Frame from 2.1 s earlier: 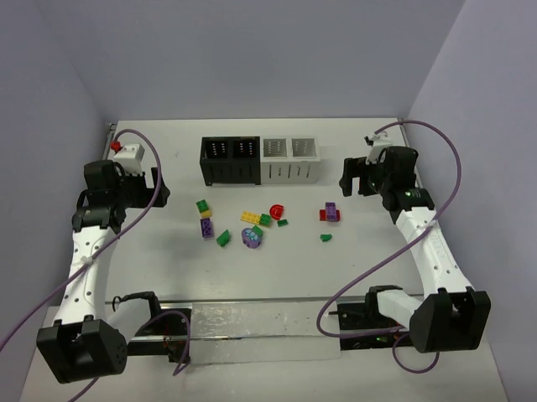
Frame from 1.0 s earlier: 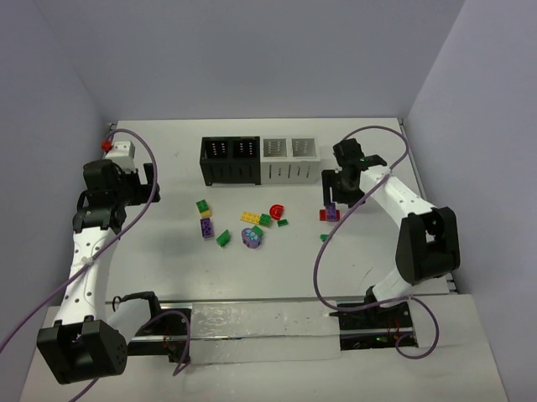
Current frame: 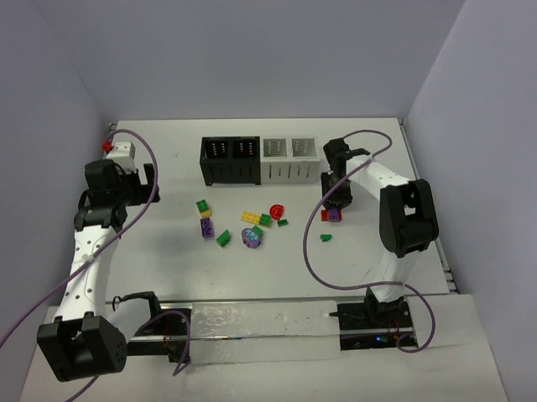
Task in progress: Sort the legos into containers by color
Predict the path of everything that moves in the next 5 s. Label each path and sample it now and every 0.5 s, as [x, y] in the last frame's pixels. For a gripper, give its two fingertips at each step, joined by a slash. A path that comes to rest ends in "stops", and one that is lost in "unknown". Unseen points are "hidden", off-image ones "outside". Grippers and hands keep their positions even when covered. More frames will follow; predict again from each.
purple brick with printed side: [333, 212] [325, 200] [303, 178] [282, 186] [280, 191] [281, 193] [288, 184] [310, 149] [320, 139] hidden hidden
red rectangular brick: [331, 215] [320, 203] [291, 177] [271, 185] [270, 191] [271, 194] [266, 193] [252, 183] [261, 157] [263, 144] [266, 136]
robot's left gripper: [128, 189]/[157, 187] [134, 185]/[163, 186] [199, 165]/[216, 183] [248, 175]/[256, 202] [266, 177]/[272, 204] [270, 187]/[273, 196] [263, 192]/[266, 202] [251, 173]/[256, 180] [259, 144]/[265, 148] [257, 134]/[265, 138] [262, 131]/[269, 134]
robot's right gripper: [327, 210]/[338, 209] [327, 199]/[337, 199] [293, 173]/[298, 174] [276, 179]/[280, 182] [275, 183]/[278, 187] [275, 184]/[277, 189] [288, 172]/[291, 177] [310, 138]/[318, 138] [318, 130]/[328, 129] [307, 134]/[317, 133] [294, 138]/[319, 136]

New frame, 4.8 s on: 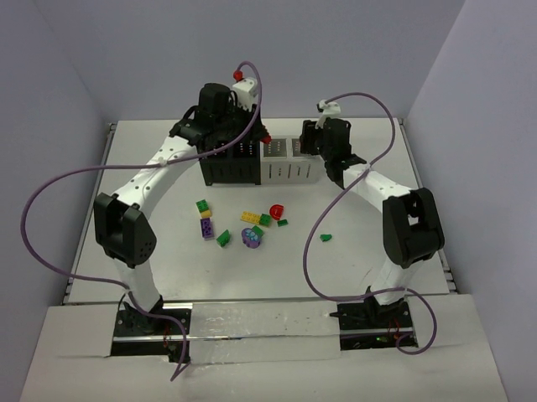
red rectangular brick: [264, 136] [269, 137] [274, 148] [276, 152] hidden [272, 158] stops
robot's left gripper: [259, 130]/[267, 134] [265, 131]/[272, 134] [270, 142]/[278, 145] [265, 130]/[280, 138] [265, 186]/[274, 194] [273, 209]/[283, 217] [279, 205]/[287, 209] [278, 208]/[285, 212] [279, 211]/[285, 214] [283, 211]/[283, 211] [271, 206]/[285, 214]
robot's right gripper: [300, 137]/[316, 136] [295, 137]/[321, 135] [306, 139]/[333, 137] [314, 144]/[341, 142] [336, 152]/[363, 152] [336, 158]/[362, 158] [335, 163]/[362, 163] stops

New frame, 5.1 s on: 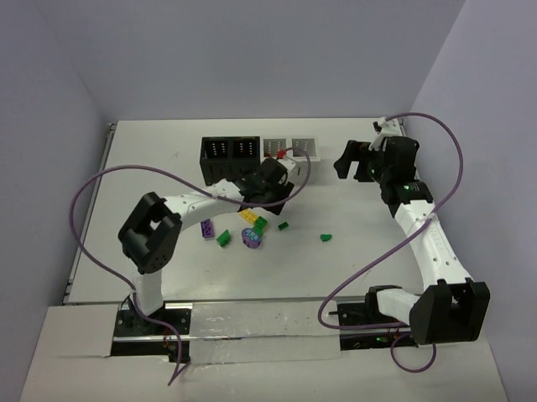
robot's left gripper: [265, 199]/[279, 207] [233, 183]/[258, 188] [228, 185]/[252, 186] [225, 190]/[249, 190] [224, 189]/[247, 189] [223, 186]/[244, 185] [225, 184]/[244, 183] [229, 187]/[242, 186] [233, 203]/[247, 203] [259, 163]/[271, 168] [270, 148]/[282, 152]

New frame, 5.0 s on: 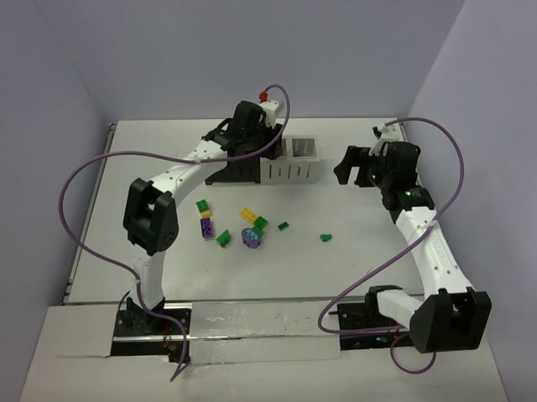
dark purple long brick: [206, 228] [206, 228] [206, 228] [206, 228] [206, 228] [206, 228] [213, 204] [270, 118] hidden hidden [301, 157]
robot's left gripper: [270, 148]/[282, 152] [270, 145]/[282, 149] [265, 145]/[281, 150] [198, 173]/[220, 176] [192, 228]/[217, 226] [201, 230]/[214, 229] [210, 202]/[219, 203] [275, 125]/[283, 129] [303, 126]/[310, 131] [302, 135]/[311, 140] [298, 123]/[313, 132]

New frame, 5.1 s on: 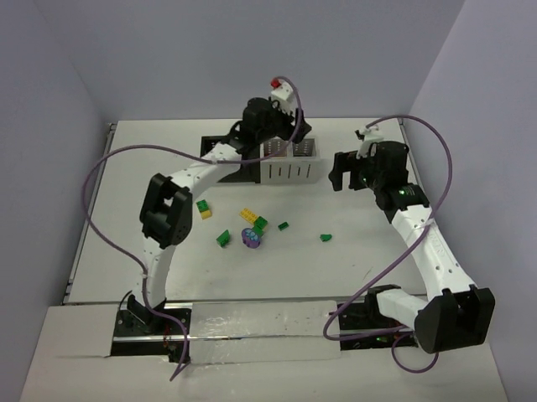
purple oval brick with blue print: [251, 238] [251, 238] [251, 238] [251, 238] [251, 238] [250, 239] [246, 229] [242, 215] stops
robot's left gripper: [294, 118]/[310, 126] [198, 119]/[209, 129] [195, 153]/[201, 160] [194, 159]/[200, 164] [193, 159]/[199, 165] [194, 161]/[199, 166] [197, 178]/[204, 181] [233, 207]/[236, 211] [238, 209]/[242, 211] [243, 208]/[247, 209] [246, 212]/[248, 212]
robot's right gripper: [329, 175]/[356, 169] [273, 229]/[274, 200] [268, 245]/[254, 225] [257, 244]/[240, 221] [262, 245]/[248, 227] [260, 236]/[254, 228] [257, 224]/[253, 214] [255, 218]/[253, 206] [258, 215]/[257, 203] [257, 220]/[255, 208] [258, 220]/[255, 209]

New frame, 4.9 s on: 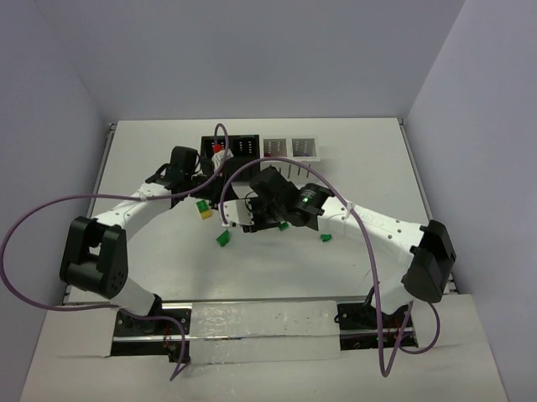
purple oval brick with blue print: [240, 218] [235, 216] [257, 136] [291, 130] [301, 131] [303, 149] [302, 155] [302, 155] hidden hidden hidden
green square brick: hidden hidden hidden [331, 206] [328, 199] [325, 177] [316, 147] [283, 137] hidden hidden hidden
robot's left gripper: [246, 212]/[248, 212] [236, 211]/[238, 211] [250, 129]/[256, 134] [288, 124]/[296, 127] [297, 124]/[305, 128] [298, 131]/[310, 137] [251, 95]/[272, 98] [170, 117]/[196, 119] [174, 157]/[197, 162] [185, 189]/[201, 201] [194, 196]/[204, 210]
robot's right gripper: [257, 220]/[255, 209] [272, 225]/[271, 213] [312, 205]/[316, 194] [331, 208]/[339, 200] [328, 200]/[336, 193] [325, 179]/[334, 172] [315, 147]/[325, 141] [255, 145]/[263, 138] [241, 144]/[249, 137] [237, 151]/[247, 142] [234, 156]/[249, 144]

